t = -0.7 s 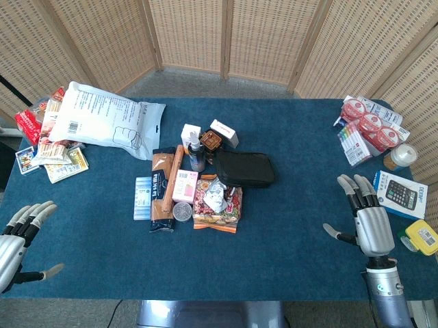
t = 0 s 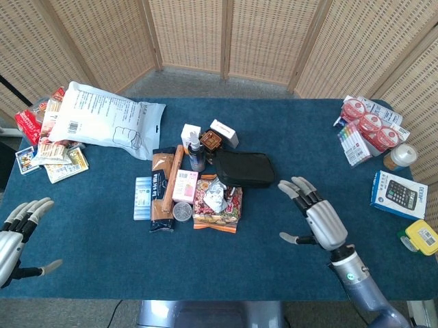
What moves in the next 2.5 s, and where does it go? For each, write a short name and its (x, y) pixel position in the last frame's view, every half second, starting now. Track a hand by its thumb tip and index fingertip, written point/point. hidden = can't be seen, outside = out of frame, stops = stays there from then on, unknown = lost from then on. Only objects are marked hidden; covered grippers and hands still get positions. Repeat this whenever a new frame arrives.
crumpled white pouch: (216, 195) (216, 195) (216, 195) (216, 196) (224, 207) (231, 212)
black zippered case: (244, 169) (244, 169) (244, 169) (244, 169) (257, 174) (259, 174)
right robot hand: (280, 234)/(278, 185) (247, 235)/(226, 193) (229, 233)/(202, 199) (229, 220)/(201, 186) (227, 220)/(215, 200) (236, 223)/(218, 200)

